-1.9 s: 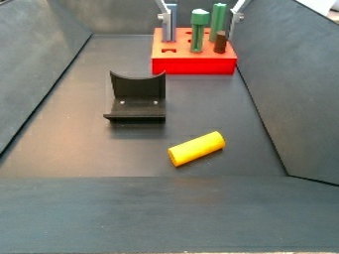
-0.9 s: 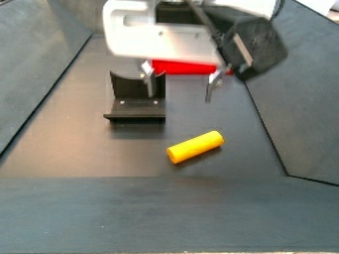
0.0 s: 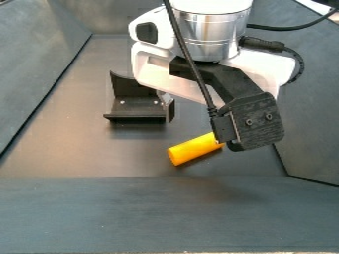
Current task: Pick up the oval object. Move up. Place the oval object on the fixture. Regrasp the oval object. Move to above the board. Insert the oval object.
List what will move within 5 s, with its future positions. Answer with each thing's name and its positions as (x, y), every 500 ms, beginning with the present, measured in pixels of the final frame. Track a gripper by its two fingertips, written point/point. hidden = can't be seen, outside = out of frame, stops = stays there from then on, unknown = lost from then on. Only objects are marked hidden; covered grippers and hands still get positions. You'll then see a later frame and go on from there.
yellow oval peg: (197, 148) (196, 148) (195, 147) (195, 148) (195, 148) (196, 148) (197, 151) (197, 144) (197, 134) (199, 114) (200, 93)
gripper: (173, 120)/(217, 135) (177, 130)/(220, 148) (179, 132)/(217, 153) (181, 134)/(216, 157) (186, 136)/(217, 161) (191, 140)/(210, 156) (193, 143)/(208, 154) (191, 140)/(206, 152) (192, 129)/(207, 141) (193, 112)/(209, 124) (195, 91)/(213, 104)

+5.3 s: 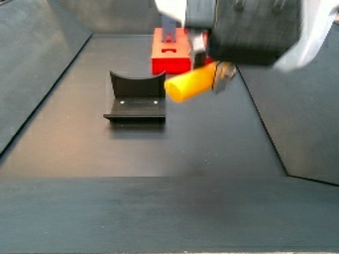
yellow oval peg: (200, 80) (182, 64) (163, 48) (145, 32) (137, 27) (135, 25) (136, 27) (139, 54) (138, 84) (137, 91) (137, 91)
gripper: (197, 76)/(216, 88) (186, 52)/(206, 62) (156, 39)/(175, 44) (139, 33)/(157, 35) (127, 26)/(147, 28) (125, 23)/(146, 25) (126, 23)/(146, 24) (129, 51)/(147, 51) (129, 81)/(146, 80) (117, 84)/(155, 83) (112, 59)/(153, 58)

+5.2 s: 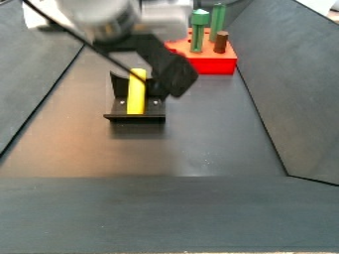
gripper: (111, 50)/(153, 49) (110, 23)/(153, 20) (112, 8)/(155, 4) (111, 11)/(155, 4) (111, 13)/(155, 6) (110, 10)/(157, 5) (110, 7)/(158, 4) (112, 18)/(159, 15) (118, 55)/(160, 51) (120, 78)/(159, 75) (131, 85)/(148, 84)

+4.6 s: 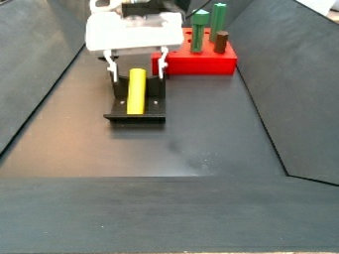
yellow oval peg: (137, 92) (139, 90) (145, 69) (151, 39) (157, 9) hidden hidden hidden hidden hidden hidden
gripper: (121, 82)/(159, 80) (131, 83)/(148, 82) (136, 62)/(155, 60) (141, 31)/(162, 30) outside outside outside outside outside outside outside

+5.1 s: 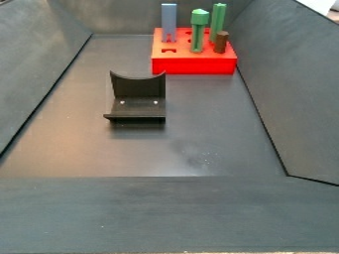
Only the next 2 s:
yellow oval peg: hidden (191, 1) (192, 6) (193, 12) (194, 15)
gripper: outside outside (188, 4)/(200, 4) (189, 10)/(201, 11) (186, 12)/(198, 12)

